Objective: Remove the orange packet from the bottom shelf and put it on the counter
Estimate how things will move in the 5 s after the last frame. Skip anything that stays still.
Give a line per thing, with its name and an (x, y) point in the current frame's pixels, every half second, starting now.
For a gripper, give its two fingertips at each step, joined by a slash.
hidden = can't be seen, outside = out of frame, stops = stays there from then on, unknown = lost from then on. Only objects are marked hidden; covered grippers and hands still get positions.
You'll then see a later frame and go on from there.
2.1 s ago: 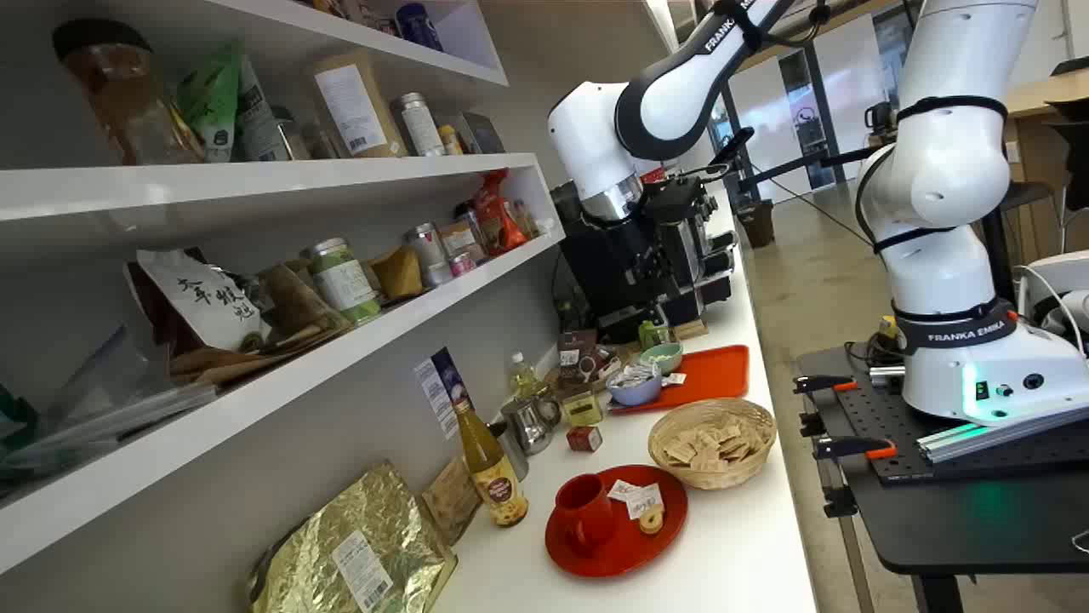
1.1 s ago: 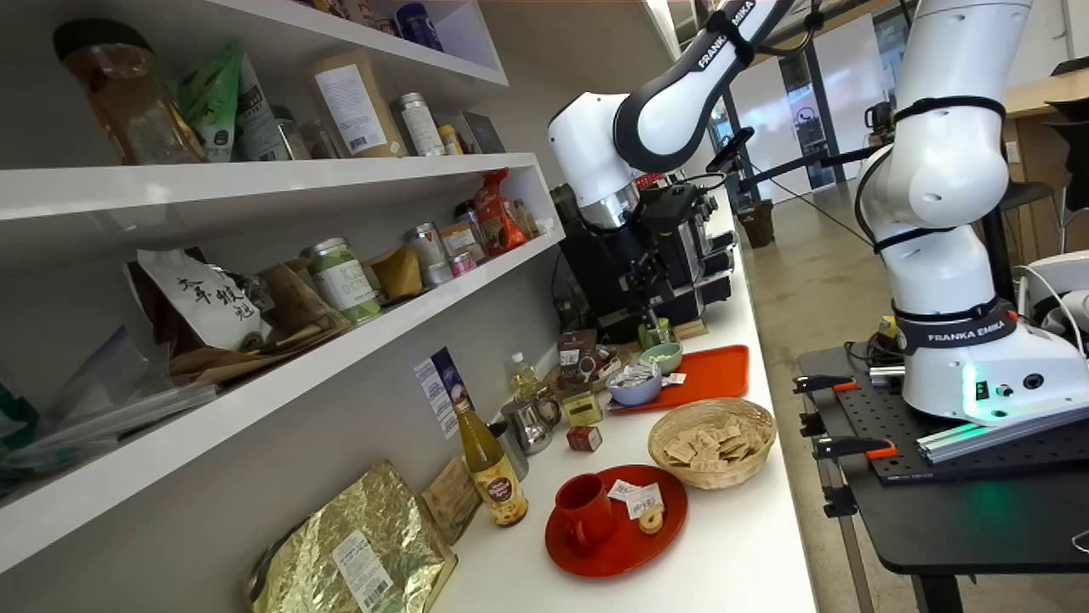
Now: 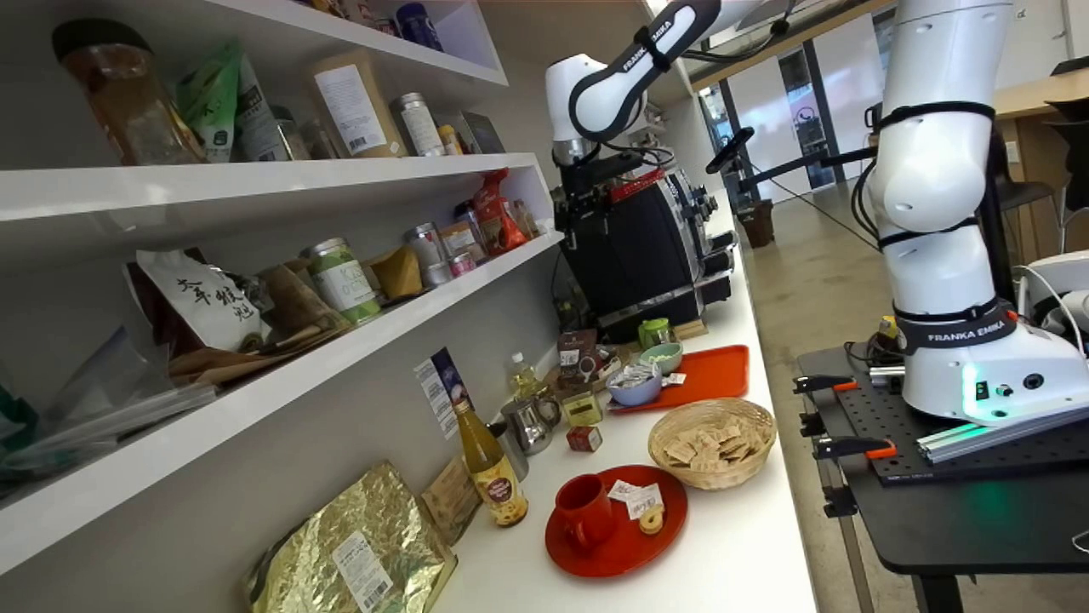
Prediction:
orange Tim Hortons packet: (495, 215) (495, 215) (495, 215) (495, 215) (495, 215) (495, 215) (495, 215) (495, 215) (498, 214) (515, 206) (548, 189)
gripper: (603, 235)/(575, 249) (569, 218)/(544, 232) (548, 206)/(524, 219) (531, 210)/(507, 221) (522, 209)/(499, 218) (517, 205)/(494, 214) (508, 213)/(485, 223) (502, 222)/(490, 228) (500, 225)/(499, 226) (517, 218)/(516, 219) (553, 205)/(552, 206)

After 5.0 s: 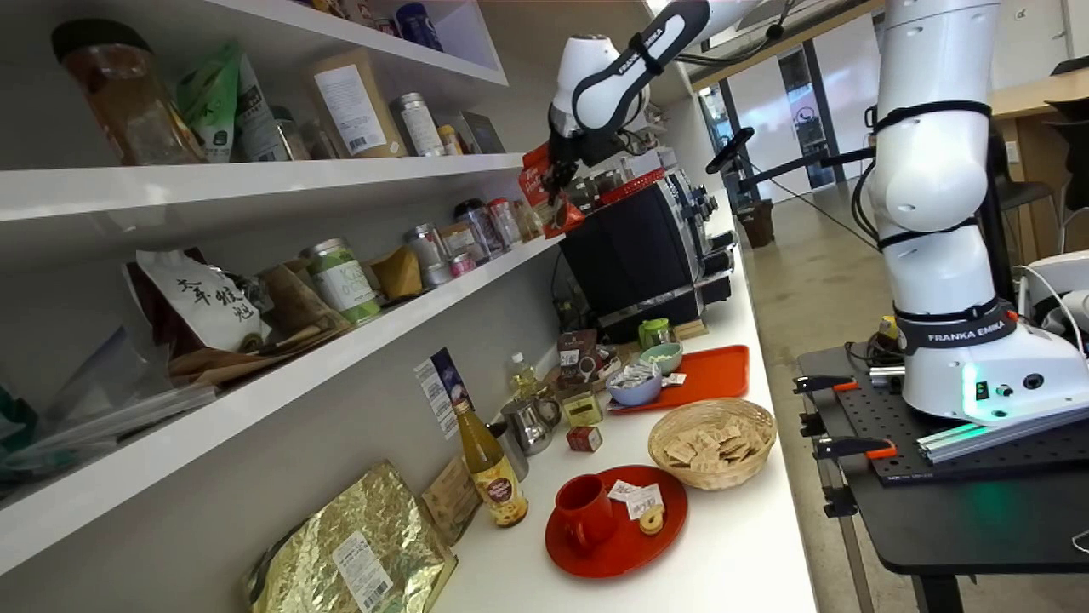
orange Tim Hortons packet: (548, 189) (555, 206) (543, 249) (544, 346) (551, 401) (560, 436) (547, 505) (522, 557) (494, 600) (512, 605) (538, 585)
gripper: (553, 205)/(552, 206) (562, 218)/(562, 219) (556, 262)/(556, 263) (553, 359)/(553, 360) (563, 422)/(563, 423) (575, 459)/(575, 460) (565, 515)/(565, 517) outside outside outside (596, 583)/outside

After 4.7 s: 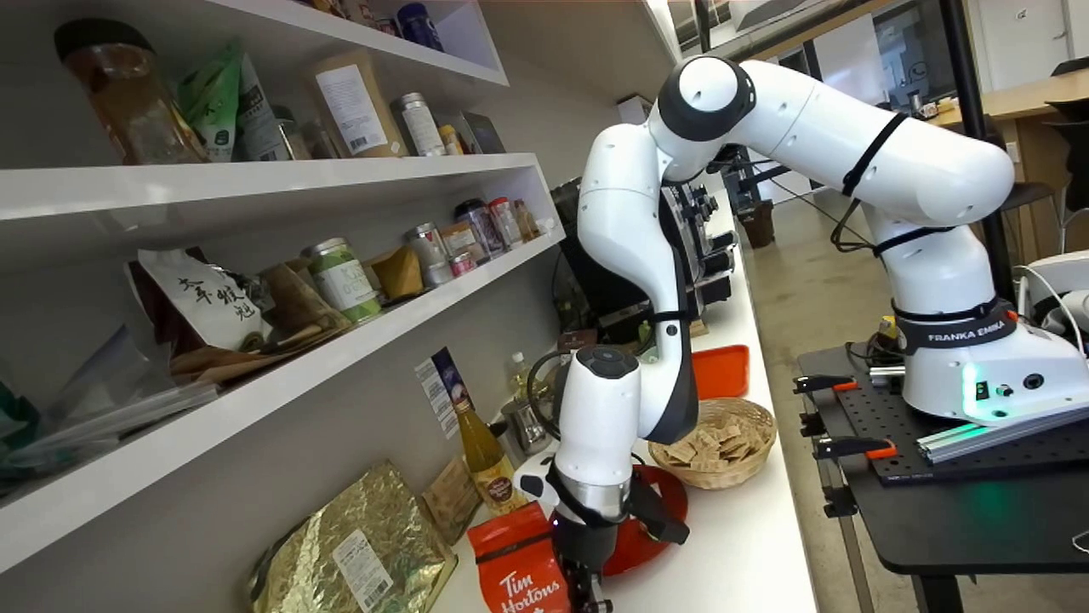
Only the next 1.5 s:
gripper: outside (619, 539)/(650, 577) (616, 467)/(643, 499) (560, 381)/(560, 405)

